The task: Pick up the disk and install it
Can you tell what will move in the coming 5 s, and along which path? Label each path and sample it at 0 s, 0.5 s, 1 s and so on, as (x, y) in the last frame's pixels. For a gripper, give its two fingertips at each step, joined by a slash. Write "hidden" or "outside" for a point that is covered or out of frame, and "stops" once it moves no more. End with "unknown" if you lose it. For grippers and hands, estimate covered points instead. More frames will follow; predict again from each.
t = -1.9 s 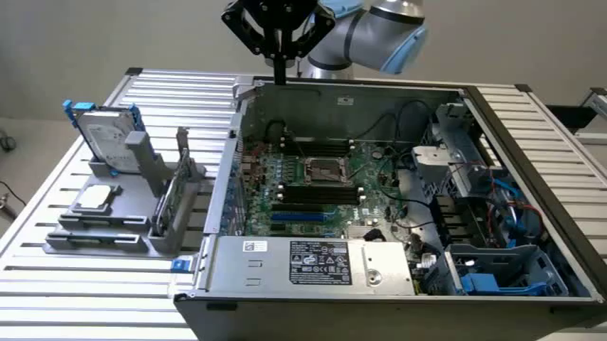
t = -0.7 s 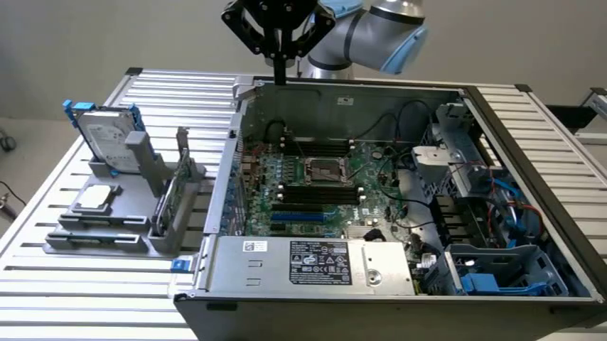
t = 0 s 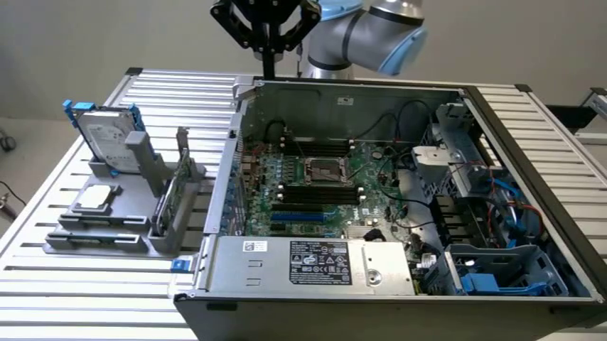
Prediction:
gripper: (270, 79)/(269, 79) (254, 75)/(253, 75) (238, 74)/(238, 74) (222, 73)/(222, 73) (207, 73)/(207, 73) (192, 72)/(192, 72) (177, 71)/(177, 71) (162, 71)/(162, 71) (148, 70)/(147, 70) (133, 70)/(133, 70) (119, 69)/(118, 69)

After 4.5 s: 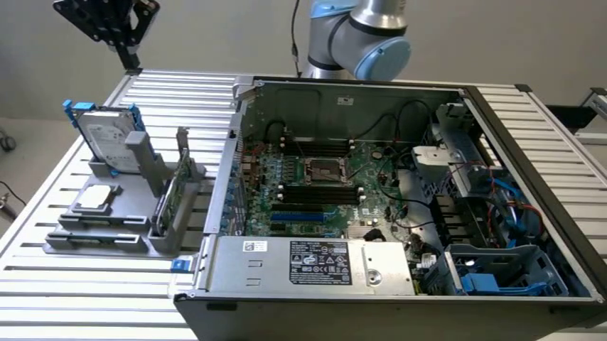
gripper: (133, 70)/(133, 70) (119, 69)/(118, 69) (105, 69)/(104, 69) (91, 68)/(90, 68) (77, 68)/(76, 68) (74, 68)/(74, 68) (74, 68)/(74, 68) (74, 68)/(74, 68) (72, 70)/(72, 70) stops

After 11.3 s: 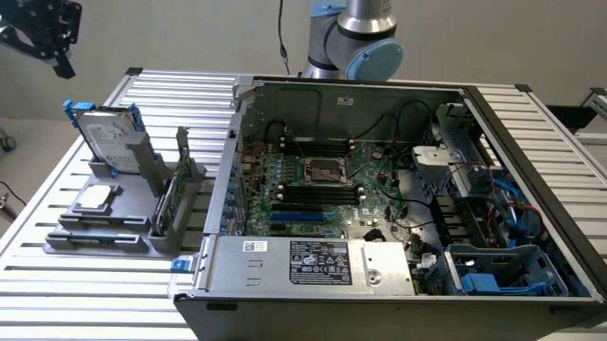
gripper: (69, 79)/(68, 79) (69, 79)/(69, 80) (70, 81)/(70, 81) (73, 82)/(72, 82) (73, 82)/(73, 83) (76, 81)/(72, 85) (80, 80)/(70, 92) (84, 81)/(70, 99) (86, 86)/(73, 104) (89, 90)/(76, 108) (91, 95)/(79, 113)

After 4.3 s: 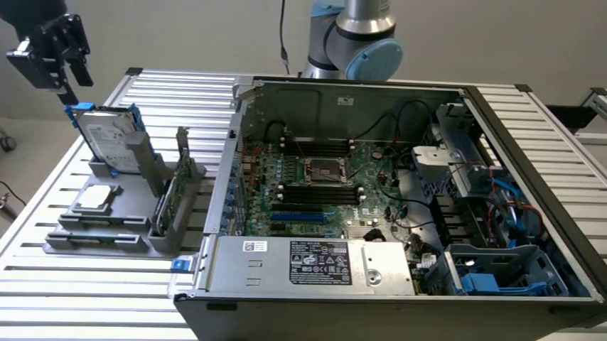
gripper: (88, 89)/(75, 106) (90, 93)/(78, 111) (92, 98)/(80, 116) (94, 103)/(83, 121) (96, 107)/(85, 125) (98, 111)/(87, 129) (100, 115)/(89, 133) (98, 116)/(88, 134) stops

